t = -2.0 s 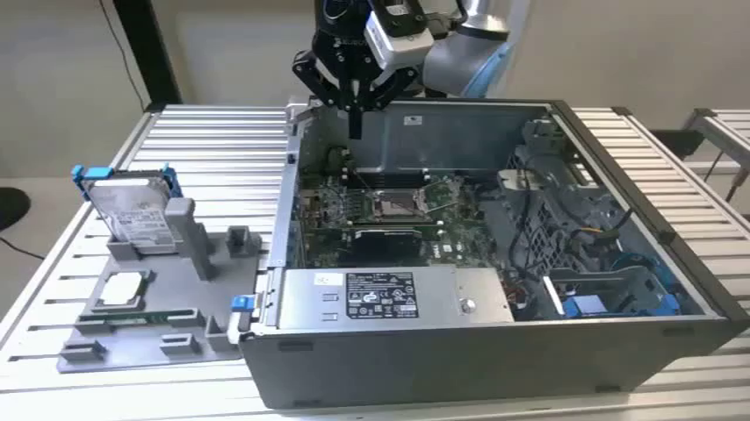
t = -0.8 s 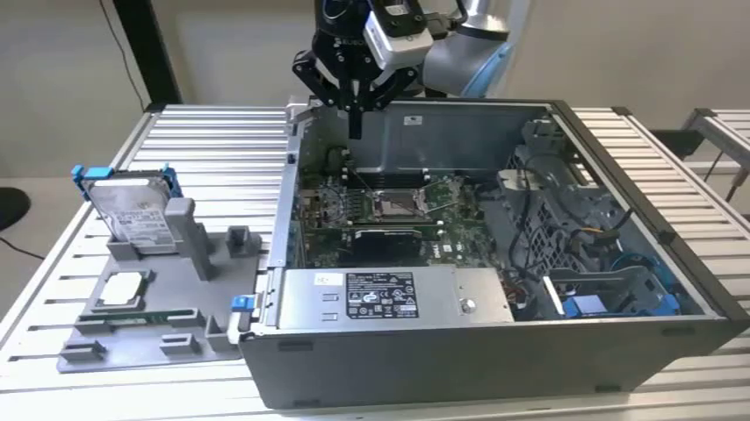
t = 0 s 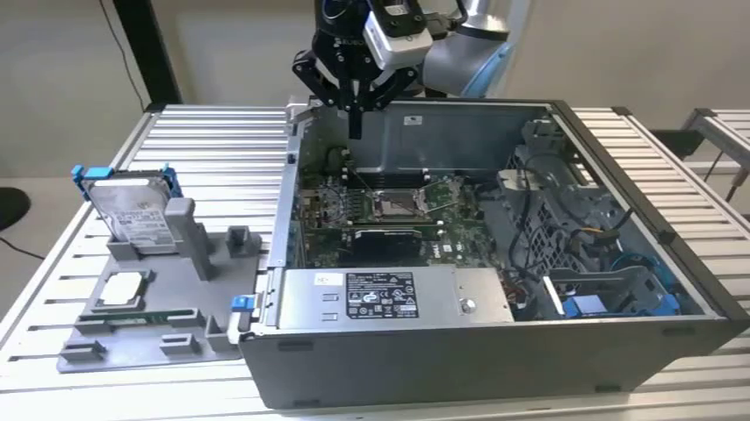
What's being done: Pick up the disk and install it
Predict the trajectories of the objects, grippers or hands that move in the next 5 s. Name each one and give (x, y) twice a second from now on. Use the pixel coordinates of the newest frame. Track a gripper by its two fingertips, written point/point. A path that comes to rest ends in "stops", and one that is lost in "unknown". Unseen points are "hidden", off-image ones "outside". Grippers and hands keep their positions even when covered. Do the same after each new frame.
gripper: (355, 133)/(355, 133) (353, 133)/(353, 133) (340, 133)/(340, 133) (322, 133)/(322, 133) (305, 133)/(305, 133) (286, 133)/(286, 133) (266, 133)/(266, 133) (246, 133)/(246, 133) (225, 133)/(225, 133) (204, 133)/(204, 133) (184, 133)/(184, 133)

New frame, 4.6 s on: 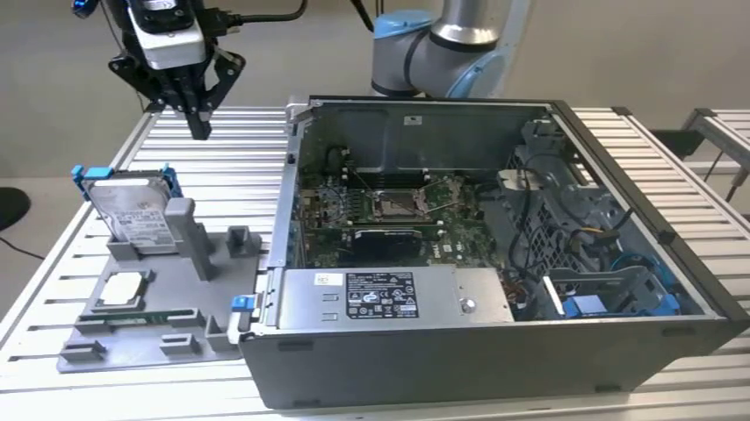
gripper: (201, 133)/(201, 133) (180, 133)/(180, 133) (159, 133)/(159, 133) (138, 133)/(138, 133) (124, 134)/(124, 134) (121, 135)/(121, 135) (113, 137)/(113, 137) (97, 138)/(97, 138) (90, 138)/(90, 138) (84, 137)/(84, 137) (81, 136)/(81, 136)

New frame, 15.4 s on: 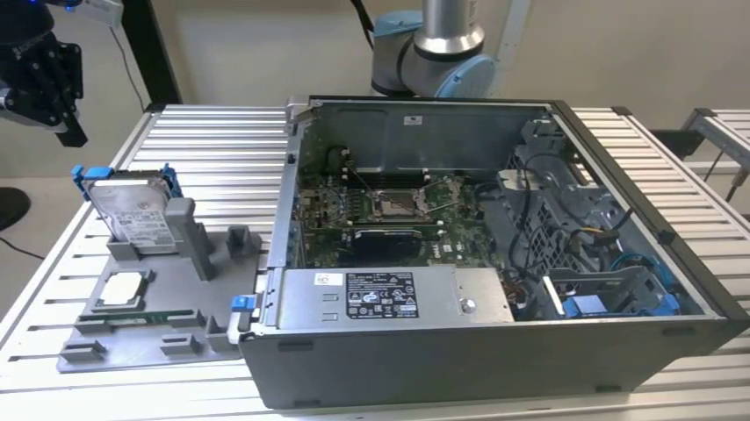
gripper: (70, 139)/(70, 139) (70, 139)/(70, 139) (70, 139)/(70, 139) (70, 139)/(70, 139) (74, 128)/(61, 144) (80, 108)/(46, 153) (80, 108)/(46, 153) (81, 109)/(46, 154) (83, 111)/(49, 157) (84, 115)/(52, 160) (85, 117)/(53, 162)

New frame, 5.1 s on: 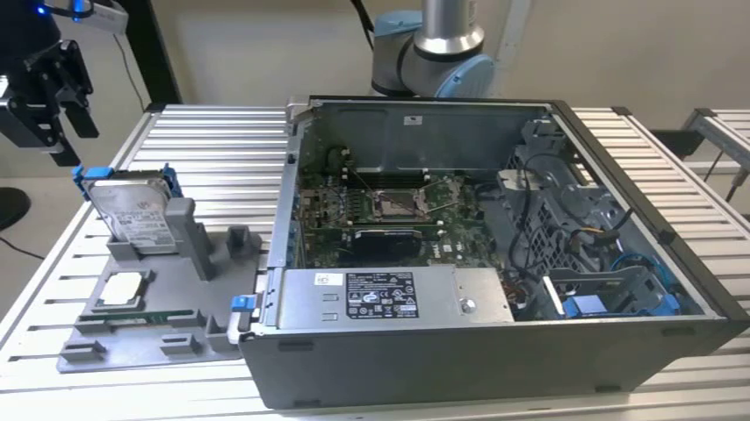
gripper: (85, 117)/(53, 162) (85, 117)/(54, 163) (86, 119)/(54, 164) (87, 121)/(56, 167) (89, 126)/(59, 171) (92, 130)/(62, 176) (94, 134)/(64, 180) (95, 137)/(66, 183) (96, 140)/(68, 185) (97, 142)/(69, 188) (99, 145)/(71, 191)

